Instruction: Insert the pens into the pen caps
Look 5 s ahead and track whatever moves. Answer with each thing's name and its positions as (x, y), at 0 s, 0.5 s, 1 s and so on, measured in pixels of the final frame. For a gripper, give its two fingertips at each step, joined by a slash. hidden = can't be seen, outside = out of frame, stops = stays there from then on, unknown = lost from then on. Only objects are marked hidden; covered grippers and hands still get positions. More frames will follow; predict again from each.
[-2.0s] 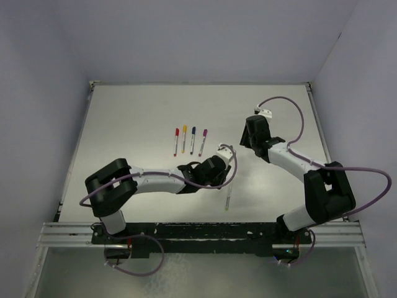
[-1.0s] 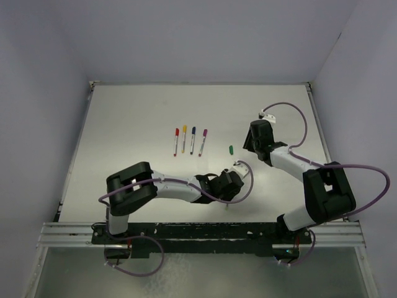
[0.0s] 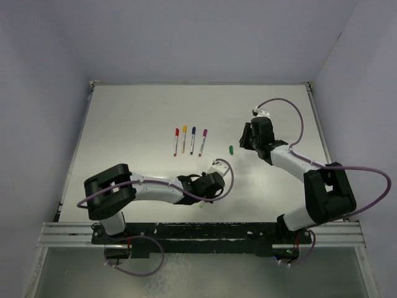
white pen with green tip: (210, 194) (206, 187) (203, 186) (205, 185) (205, 185) (205, 184) (209, 183) (217, 180) (223, 175) (224, 168) (222, 166)
green pen cap: (231, 150) (231, 150) (233, 150) (234, 150) (234, 150) (234, 150) (236, 148) (243, 144) (244, 141) (237, 140) (236, 140)
robot's left gripper: (212, 192)/(212, 192) (208, 184)/(208, 184) (205, 183)/(205, 183) (207, 183)/(207, 183) (208, 183)/(208, 183) (207, 182)/(207, 182) (209, 181)/(209, 181) (219, 177)/(219, 177) (226, 175)/(226, 175) (226, 165)/(226, 165) (225, 163)/(225, 163)
robot's right gripper: (241, 140)/(246, 141) (226, 145)/(231, 145) (229, 146)/(234, 146) (231, 143)/(238, 143) (231, 146)/(237, 147) (235, 147)/(235, 147) (234, 144)/(234, 144) (244, 130)/(244, 130) (247, 136)/(247, 136) (240, 134)/(240, 134) (238, 136)/(238, 136)

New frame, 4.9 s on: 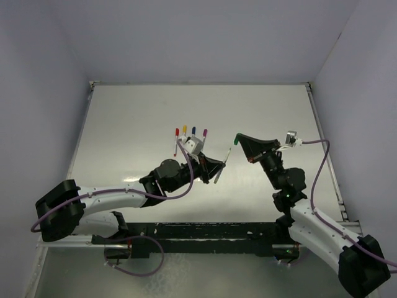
white pen with green tip: (222, 166) (223, 165) (223, 165) (221, 166) (217, 166) (213, 165) (210, 160) (212, 156) (212, 152) (214, 145) (215, 142)
green pen cap: (236, 139) (235, 141) (232, 142) (228, 144) (223, 146) (219, 147) (216, 144) (216, 142) (213, 139) (215, 134) (217, 132)
robot's left gripper: (224, 163)/(224, 163) (225, 163)/(225, 163) (225, 163)/(225, 163) (224, 163)/(224, 163) (219, 163)/(219, 163) (215, 158)/(215, 158) (212, 152)/(212, 152) (215, 151)/(215, 151) (213, 145)/(213, 145) (217, 145)/(217, 145) (215, 135)/(215, 135)
robot's right gripper: (239, 134)/(239, 134) (236, 137)/(236, 137) (235, 138)/(235, 138) (231, 140)/(231, 140) (224, 143)/(224, 143) (220, 145)/(220, 145) (216, 141)/(216, 141) (217, 141)/(217, 141) (214, 140)/(221, 139) (237, 143)/(245, 143) (243, 151)/(251, 152)

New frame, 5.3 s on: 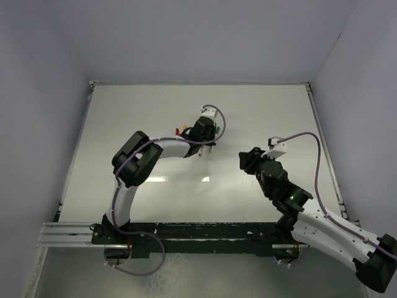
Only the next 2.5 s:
robot's left gripper: (214, 137)/(214, 137) (213, 136)/(215, 136) (192, 126)/(211, 131) (161, 140)/(183, 143) (154, 154)/(175, 155) (151, 155)/(172, 156)
robot's right gripper: (241, 152)/(249, 153) (240, 152)/(248, 153) (246, 155)/(254, 156) (261, 158)/(271, 161) stops

